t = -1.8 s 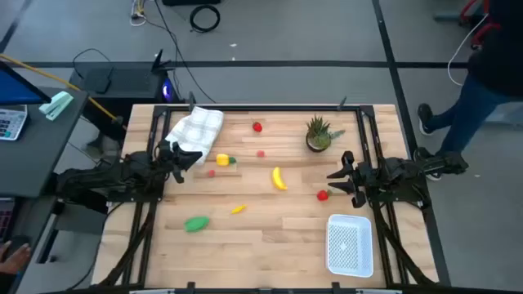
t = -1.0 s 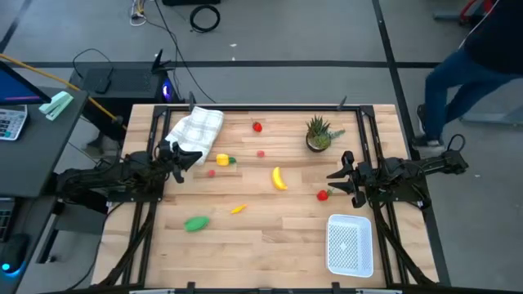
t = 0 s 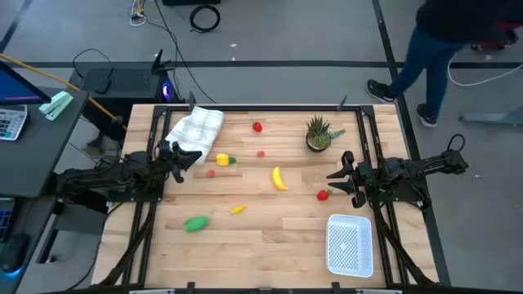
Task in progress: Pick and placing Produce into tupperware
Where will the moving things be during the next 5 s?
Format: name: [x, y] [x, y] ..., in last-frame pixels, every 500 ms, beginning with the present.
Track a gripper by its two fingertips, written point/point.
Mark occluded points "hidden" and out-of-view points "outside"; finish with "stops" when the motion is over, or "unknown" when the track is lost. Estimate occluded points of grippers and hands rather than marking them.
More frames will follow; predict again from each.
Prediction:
robot's left gripper: [202, 153]/[202, 154] [187, 141]/[187, 141] [177, 148]/[177, 151] [194, 157]/[194, 163] [210, 152]/[211, 165] [219, 150]/[219, 161] [222, 149]/[222, 159] [222, 153]/[222, 164] stops
robot's right gripper: [328, 184]/[326, 178] [328, 184]/[326, 178] [328, 182]/[327, 176] [340, 162]/[338, 157] [353, 144]/[351, 138] [304, 159]/[307, 147] [285, 158]/[292, 146] stops

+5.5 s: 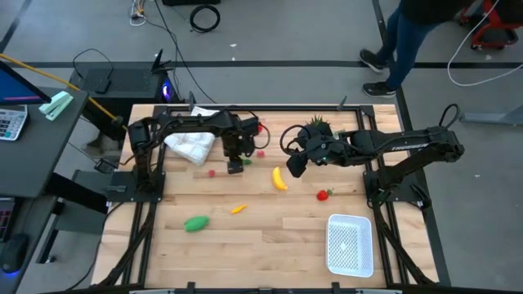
yellow toy pineapple: [240, 162] [284, 189] [316, 204] [342, 215] [340, 222] [338, 229] [337, 240] [340, 261] stops
robot's left gripper: [238, 163]/[239, 171] [283, 189]/[282, 199] [322, 202]/[319, 213] [351, 217]/[349, 228] [341, 230]/[339, 241] [338, 230]/[336, 241] [339, 229]/[336, 242] [339, 226]/[336, 239] [326, 185]/[328, 195] [329, 177]/[332, 187] [332, 171]/[336, 180]
robot's right gripper: [285, 149]/[294, 140] [307, 106]/[318, 98] [351, 73]/[362, 67] [330, 89]/[342, 81] [329, 96]/[341, 87] [329, 96]/[341, 87] [329, 97]/[341, 88] [330, 98]/[342, 89] [334, 122]/[343, 111] [338, 124]/[347, 114] [338, 123]/[347, 113]

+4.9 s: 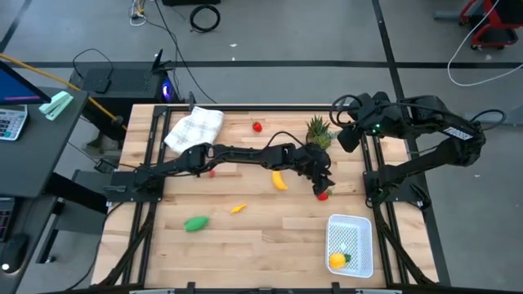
yellow toy pineapple: [339, 261] [339, 261] [339, 261] [339, 261] [339, 261] [339, 261] [339, 261] [339, 261] [337, 262] [329, 264] [322, 263]
white plastic basket: [350, 245] [350, 245] [350, 245] [350, 245] [350, 245] [350, 245] [350, 245] [350, 245] [347, 247] [341, 250] [337, 252]
robot's left gripper: [331, 173]/[335, 182] [331, 173]/[334, 182] [306, 137]/[308, 146] [260, 102]/[261, 111] [233, 84]/[235, 95] stops
robot's right gripper: [338, 123]/[347, 113] [338, 128]/[347, 118] [345, 150]/[351, 140] [345, 189]/[345, 176] [335, 202]/[333, 191] [332, 202]/[330, 192] [329, 194]/[329, 184] [328, 195]/[328, 185] [325, 199]/[325, 192] [322, 196]/[322, 196] [318, 199]/[318, 199]

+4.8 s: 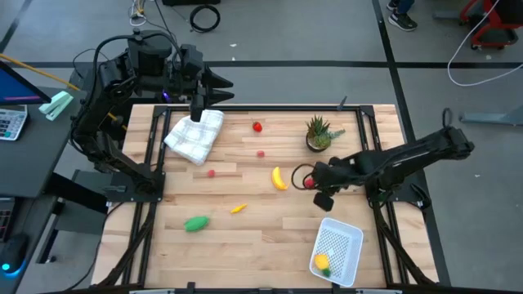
red toy strawberry with green stem: [311, 182] [326, 235] hidden hidden hidden [324, 243] stops
small thin yellow toy vegetable: [239, 209] [239, 209] [239, 209] [239, 209] [239, 209] [239, 209] [239, 209] [239, 209] [239, 209] [244, 204] [255, 191]
robot's left gripper: [232, 86]/[234, 95] [233, 86]/[234, 96] [233, 85]/[233, 96] [231, 84]/[232, 98] [216, 87]/[220, 100] [206, 119]/[210, 128] [235, 174]/[238, 181] [234, 200]/[237, 205] [233, 206]/[236, 213] [235, 205]/[237, 211] [242, 205]/[242, 206]
robot's right gripper: [316, 189]/[316, 189] [334, 239]/[334, 239] [335, 250]/[335, 250] [328, 247]/[330, 245] [322, 241]/[326, 235] [308, 171]/[313, 168] [311, 142]/[317, 140] [311, 144]/[316, 140] stops

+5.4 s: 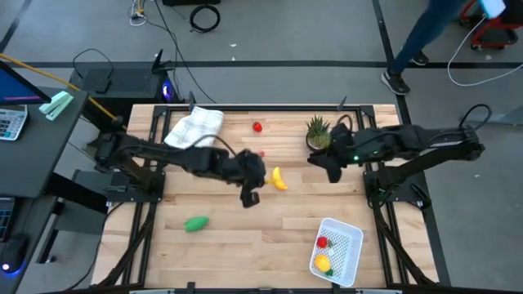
small thin yellow toy vegetable: [263, 181] [277, 147] [279, 139] [279, 139] [279, 138] [279, 138] [283, 144] [302, 176] hidden hidden hidden
robot's left gripper: [265, 180]/[265, 181] [278, 142]/[278, 142] [276, 140]/[276, 141] [273, 141]/[274, 141] [274, 140]/[274, 140] [274, 140]/[274, 140] [274, 137]/[275, 143] [270, 129]/[273, 141] [268, 121]/[272, 132] stops
robot's right gripper: [307, 160]/[309, 156] [298, 159]/[301, 153] [275, 151]/[281, 143] [278, 142]/[283, 135] [276, 141]/[279, 136] [277, 138]/[278, 138] [278, 137]/[278, 137] [299, 180]/[300, 179] [337, 233]/[337, 232] [334, 248]/[334, 247] [331, 248]/[332, 247]

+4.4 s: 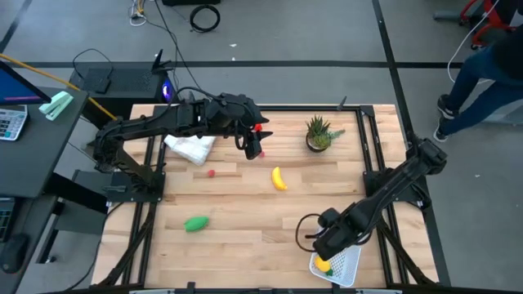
robot's left gripper: [268, 121]/[272, 132] [268, 122]/[272, 132] [268, 122]/[272, 132] [254, 121]/[258, 131] [247, 120]/[250, 130] stops
robot's right gripper: [337, 246]/[337, 246] [332, 248]/[332, 248] [331, 252]/[338, 248] [308, 197]/[315, 195] [290, 165]/[300, 162] [277, 177]/[287, 172] [273, 182]/[283, 177] [269, 183]/[279, 178] [270, 184]/[280, 179] [269, 184]/[276, 179] [269, 185]/[275, 182]

